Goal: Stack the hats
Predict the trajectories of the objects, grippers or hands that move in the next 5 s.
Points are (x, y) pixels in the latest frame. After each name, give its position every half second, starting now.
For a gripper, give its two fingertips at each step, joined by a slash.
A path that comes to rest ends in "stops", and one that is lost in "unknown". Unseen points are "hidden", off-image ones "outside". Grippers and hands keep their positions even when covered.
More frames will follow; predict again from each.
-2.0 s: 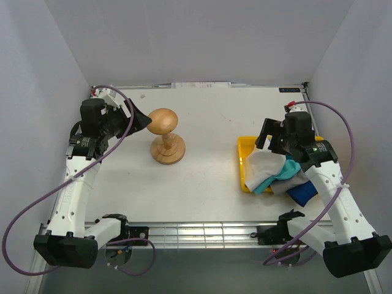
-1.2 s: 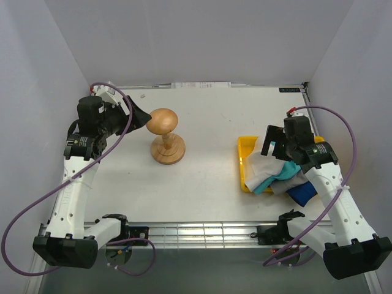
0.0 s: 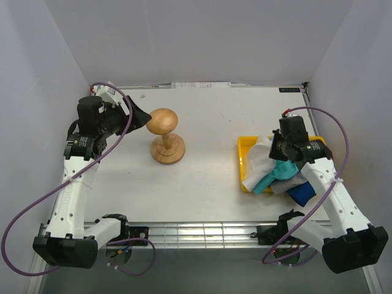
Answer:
white bucket hat: (260, 163) (246, 138) (209, 122) (172, 106) (165, 118) (163, 129) (164, 134) (167, 135) stops
robot's left gripper: (135, 122)/(150, 116) (139, 122)/(153, 116) (137, 103)/(150, 97) (118, 76)/(133, 68) (115, 73)/(130, 65) (120, 84)/(135, 76) (127, 105)/(142, 96) (130, 109)/(144, 100) (135, 116)/(148, 107) (140, 119)/(153, 111) (143, 122)/(158, 115)
robot's right gripper: (272, 154)/(272, 154) (259, 117)/(259, 117) (217, 89)/(217, 89) (175, 82)/(175, 82) (163, 98)/(163, 98) (158, 115)/(158, 115) (156, 125)/(163, 122) (163, 123)/(174, 120) (176, 118)/(183, 116) (174, 120)/(180, 119) (177, 118)/(178, 118)

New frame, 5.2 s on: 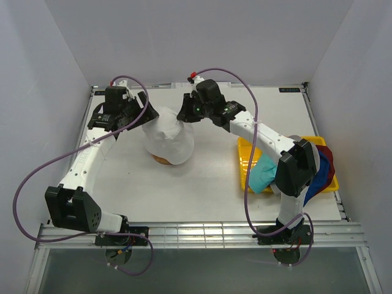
teal bucket hat: (274, 164) (274, 164) (274, 164) (274, 164) (274, 164) (274, 164) (274, 164) (274, 164) (273, 164) (270, 164) (275, 149)
robot's left gripper: (143, 121)/(158, 114) (143, 118)/(158, 112) (142, 118)/(157, 112) (139, 120)/(155, 113) (136, 121)/(152, 114) (137, 120)/(152, 114) (140, 106)/(156, 100) (147, 103)/(162, 97) (149, 104)/(164, 98) (149, 106)/(164, 101) (151, 108)/(165, 102)
robot's right gripper: (178, 118)/(179, 118) (180, 121)/(181, 121) (179, 122)/(183, 121) (179, 120)/(184, 120) (179, 119)/(185, 119) (184, 116)/(191, 115) (234, 129)/(245, 129) (273, 156)/(290, 161) (291, 156)/(308, 163) (292, 162)/(297, 164) (283, 132)/(283, 132)

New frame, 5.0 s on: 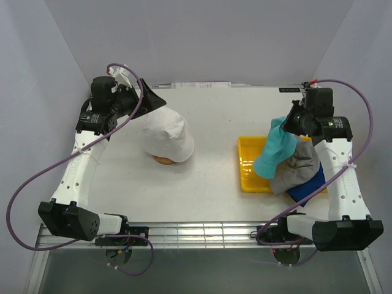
teal bucket hat: (276, 148) (238, 95) (203, 87) (184, 89) (172, 100) (164, 109) (163, 116) (164, 119) stops
robot's left gripper: (151, 108)/(165, 102) (161, 104)/(171, 95) (163, 105)/(169, 95) (162, 105)/(164, 93) (156, 97)/(156, 97) (144, 97)/(144, 97) (145, 109)/(145, 109) (145, 116)/(145, 116) (143, 120)/(143, 120) (142, 125)/(142, 125) (141, 126)/(141, 126)
robot's right gripper: (282, 127)/(282, 127) (250, 73)/(250, 73) (198, 63)/(198, 63) (188, 62)/(188, 62) (184, 74)/(184, 74) (175, 89)/(175, 89) (172, 93)/(172, 93) (170, 96)/(173, 96) (169, 102)/(179, 101) (182, 109)/(194, 109) (190, 120)/(198, 124)

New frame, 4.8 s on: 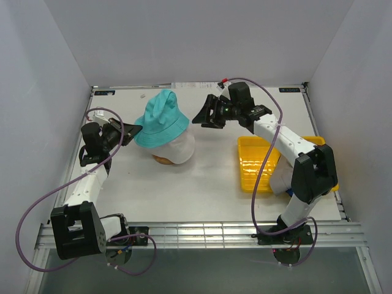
teal bucket hat: (162, 121) (161, 121) (161, 121) (160, 121) (160, 121) (161, 123) (162, 126) (164, 128) (164, 131) stops
robot's left gripper: (141, 126)/(141, 126) (141, 127)/(141, 127) (141, 128)/(141, 128) (141, 128)/(141, 128) (141, 128)/(141, 128) (141, 129)/(141, 129) (140, 132)/(140, 132) (139, 135)/(139, 135) (139, 139)/(139, 138) (133, 140)/(138, 133) (130, 133)/(136, 125)
robot's right gripper: (192, 121)/(200, 125) (187, 117)/(192, 123) (185, 116)/(190, 123) (183, 120)/(186, 126) (182, 121)/(184, 124) (184, 128)/(184, 128) (189, 135)/(189, 135) (191, 137)/(191, 137) (192, 139)/(192, 139) (191, 136)/(191, 136) (188, 125)/(188, 125)

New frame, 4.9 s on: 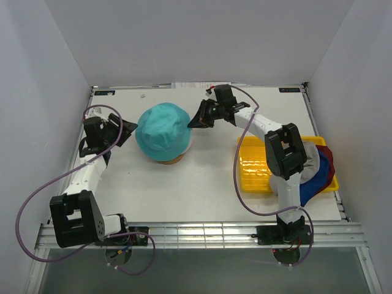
robot's left gripper: (130, 133)/(136, 125) (131, 132)/(136, 124) (136, 136)/(140, 129) (137, 132)/(137, 132) (137, 135)/(137, 135) (136, 145)/(136, 145) (129, 142)/(130, 140) (129, 139)/(135, 129) (137, 144)/(141, 134) (138, 142)/(140, 135) (138, 138)/(138, 138)

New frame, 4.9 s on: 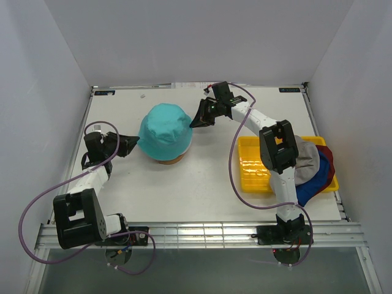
grey bucket hat: (295, 165) (295, 165) (295, 165) (295, 165) (295, 165) (295, 165) (295, 165) (295, 165) (285, 154) (271, 138) (256, 122)
robot's left gripper: (138, 139)/(139, 137) (137, 140)/(137, 140) (138, 144)/(138, 144) (136, 142)/(136, 142) (131, 148)/(135, 139) (125, 129)/(130, 121) (136, 113)/(141, 106) (143, 114)/(148, 107) (144, 114)/(149, 107) (144, 114)/(149, 107) (147, 112)/(152, 103)
robot's right gripper: (191, 126)/(191, 126) (190, 127)/(190, 127) (189, 128)/(189, 128) (190, 129)/(190, 129) (189, 126)/(194, 129) (197, 117)/(206, 119) (258, 126)/(272, 130) (300, 152)/(316, 160) (304, 164)/(318, 171) (303, 163)/(303, 163) (273, 116)/(273, 116)

